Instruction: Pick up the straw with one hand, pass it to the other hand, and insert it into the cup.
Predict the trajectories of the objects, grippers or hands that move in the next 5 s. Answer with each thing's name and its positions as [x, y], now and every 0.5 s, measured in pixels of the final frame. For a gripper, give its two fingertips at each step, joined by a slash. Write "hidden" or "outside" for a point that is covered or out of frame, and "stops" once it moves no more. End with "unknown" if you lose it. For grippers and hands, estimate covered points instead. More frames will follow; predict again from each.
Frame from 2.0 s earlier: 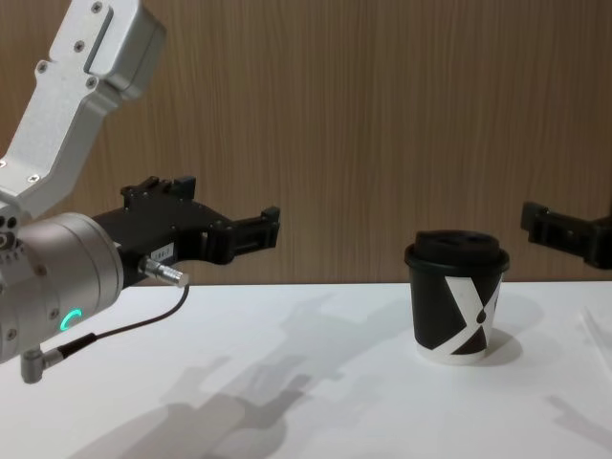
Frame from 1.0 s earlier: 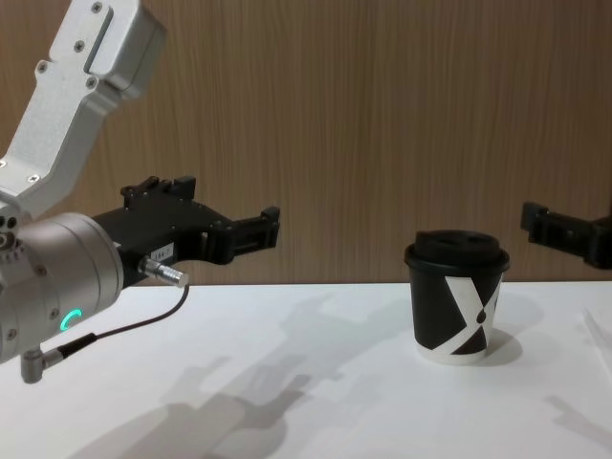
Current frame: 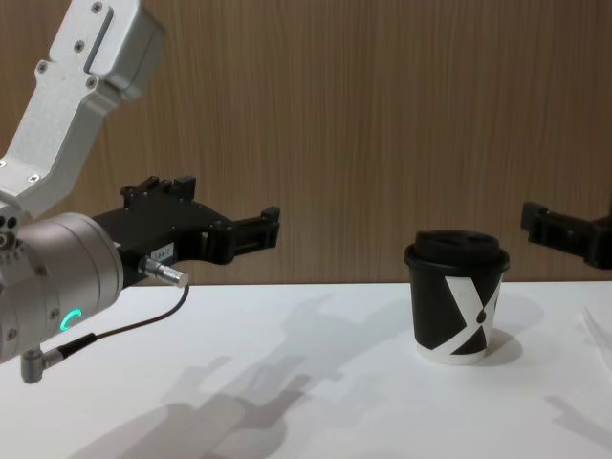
right gripper: [527, 216]/[610, 196] [527, 216]/[610, 196] [529, 217]/[610, 197] [554, 242]/[610, 223] [577, 295]/[610, 276] [587, 337]/[610, 317] [582, 351]/[610, 332] [578, 365]/[610, 347] [575, 377]/[610, 359] [584, 379]/[610, 364] [592, 382]/[610, 368]

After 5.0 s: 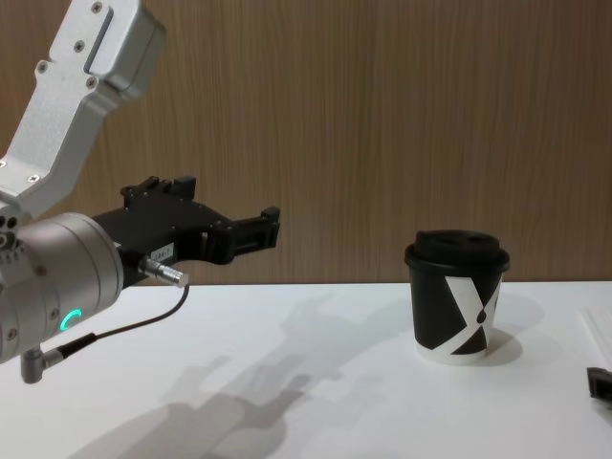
white straw: [605, 350] [590, 349] [585, 346] [584, 298] [583, 222] [574, 145] [537, 80] [517, 49] [519, 45] stops
left gripper: [188, 188]/[273, 220] [188, 188]/[273, 220] [188, 188]/[273, 220] [188, 188]/[273, 220] [188, 188]/[273, 220] [188, 188]/[273, 220] [188, 188]/[273, 220] [192, 186]/[276, 215] [206, 178]/[288, 197] [239, 155]/[316, 150] [291, 113]/[358, 76]
right gripper: [592, 382]/[610, 368] outside outside outside outside outside outside [595, 93]/[605, 86] [586, 81]/[596, 73] [583, 77]/[594, 69] [583, 77]/[594, 68]

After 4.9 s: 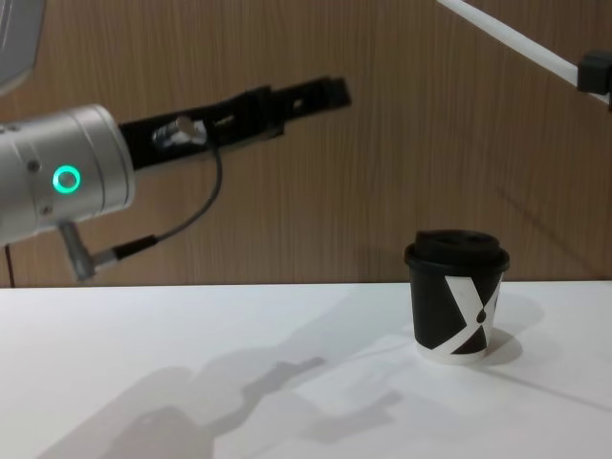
white straw: [519, 44] [519, 44] [519, 44] [519, 44] [519, 45] [517, 48] [514, 52] [514, 54] [518, 85] [502, 91] [486, 97]
left gripper: [275, 122]/[344, 93] [355, 74]/[413, 10] [416, 54]/[447, 0] [431, 57]/[473, 0] [441, 53]/[477, 1] [450, 41]/[476, 8] [460, 29]/[474, 14] [462, 28]/[471, 19] [457, 32]/[465, 21] [457, 33]/[467, 28] [456, 34]/[469, 35]
right gripper: [583, 77]/[594, 68] [583, 77]/[594, 68] [583, 77]/[594, 68] [583, 77]/[594, 68] [583, 77]/[594, 68] [583, 77]/[594, 68] [583, 77]/[594, 68] [582, 77]/[593, 68] [570, 81]/[590, 59] [559, 92]/[599, 51] [548, 103]/[608, 43]

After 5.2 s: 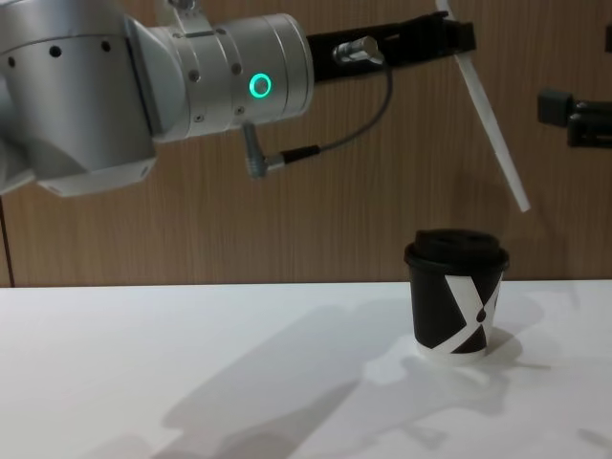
white straw: [480, 99] [469, 98] [470, 101] [473, 109] [475, 113] [476, 115] [479, 117] [483, 121] [484, 125] [486, 140] [490, 183]
left gripper: [456, 34]/[470, 37] [465, 46]/[476, 47] [472, 54]/[483, 55] [478, 64]/[489, 66] [480, 70]/[490, 72] [482, 74]/[492, 76] [484, 76]/[495, 78] [489, 83]/[499, 85] [491, 91]/[500, 94] [487, 101]/[503, 105] [472, 105]/[518, 114]

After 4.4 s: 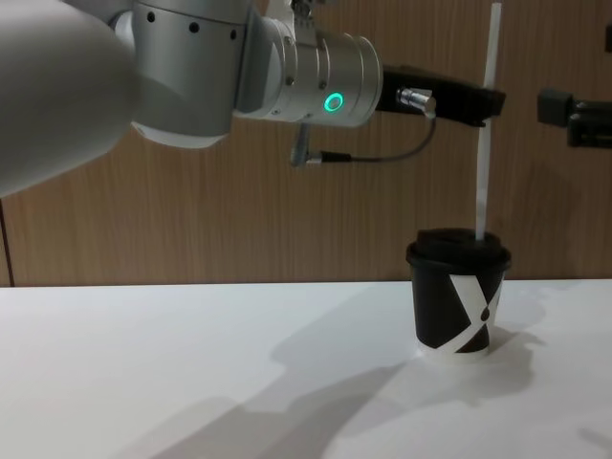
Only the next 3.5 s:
white straw: [485, 131] [489, 174] [493, 217] [493, 226] stops
left gripper: [491, 100]/[500, 103] [475, 104]/[515, 112] [459, 108]/[530, 122] [428, 116]/[504, 133] [394, 123]/[470, 140] [378, 113]/[454, 126] [374, 94]/[452, 102] [375, 87]/[453, 95]
right gripper: [543, 107]/[610, 39] [543, 107]/[610, 39] [543, 107]/[610, 39] [548, 67]/[610, 8] [540, 11]/[610, 0] [521, 4]/[603, 0] [499, 23]/[582, 7] [493, 41]/[572, 33]

